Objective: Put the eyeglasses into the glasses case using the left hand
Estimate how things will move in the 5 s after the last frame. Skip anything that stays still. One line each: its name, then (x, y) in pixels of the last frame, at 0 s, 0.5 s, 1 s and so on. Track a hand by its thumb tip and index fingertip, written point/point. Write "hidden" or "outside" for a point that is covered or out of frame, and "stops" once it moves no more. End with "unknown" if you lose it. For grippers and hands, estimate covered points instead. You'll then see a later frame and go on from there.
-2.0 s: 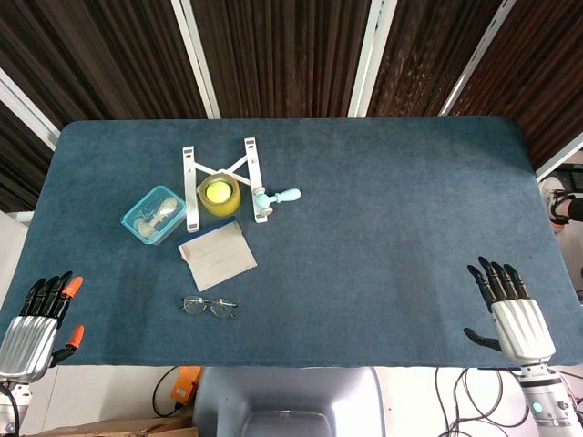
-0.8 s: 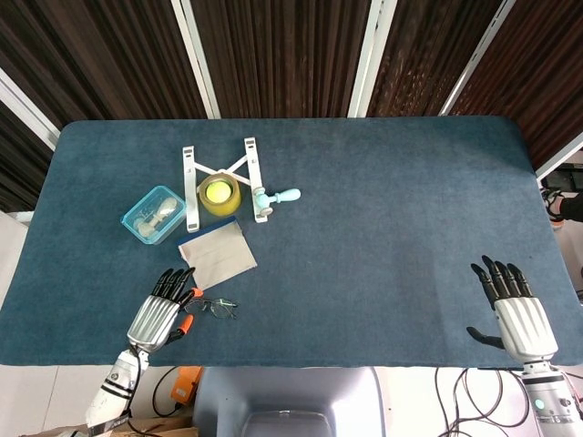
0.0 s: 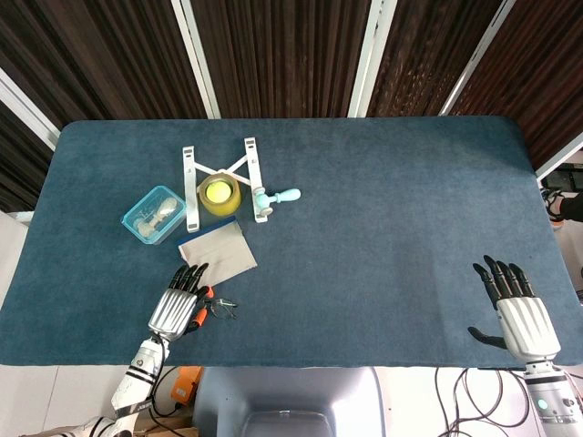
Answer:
thin-framed eyeglasses: (209, 307) (209, 310) (207, 311) (209, 288) (218, 262) (223, 246) (216, 241) (210, 237) stops
left robot hand: (205, 310)/(211, 295) (207, 309)/(209, 302) (206, 309)/(207, 304) (206, 289)/(206, 284) (216, 265)/(216, 260) (220, 248)/(220, 244) (213, 243)/(212, 240) (206, 239)/(205, 236) (206, 240)/(205, 237) (204, 240)/(205, 234) (213, 252)/(213, 220)

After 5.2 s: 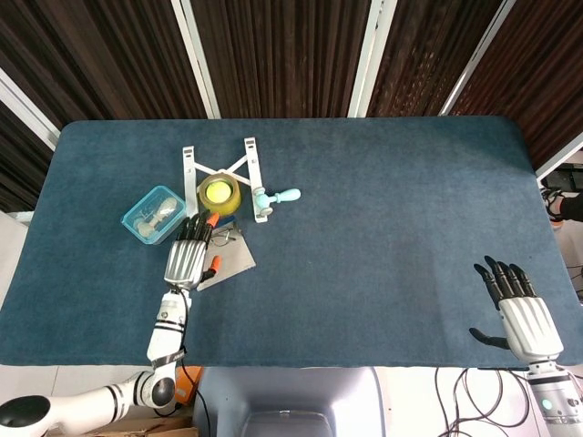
thin-framed eyeglasses: (210, 240) (210, 240) (210, 240) (210, 240) (209, 240) (207, 236) (206, 232) (207, 234) (211, 244) (214, 259) hidden
blue folding glasses case with grey lining: (216, 253) (216, 253) (216, 253) (216, 253) (215, 253) (212, 248) (209, 241) (210, 239) (213, 247) (214, 260) (211, 262)
left robot hand: (217, 257)/(217, 215) (222, 287)/(227, 254) (222, 286)/(225, 257) (219, 284)/(221, 257) (218, 283)/(219, 258) (213, 278)/(214, 255) (206, 269)/(207, 250) (205, 261)/(204, 248) (202, 259)/(203, 250) (191, 259)/(194, 250) (193, 257)/(195, 248)

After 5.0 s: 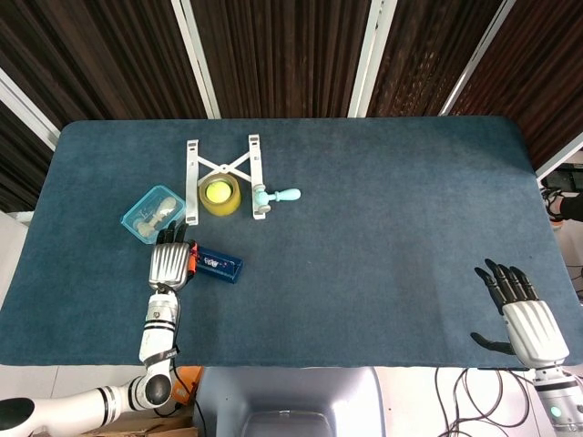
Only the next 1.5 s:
left robot hand: (193, 257)/(195, 248) (195, 253)/(198, 243) (198, 251)/(198, 223) (190, 265)/(190, 222)

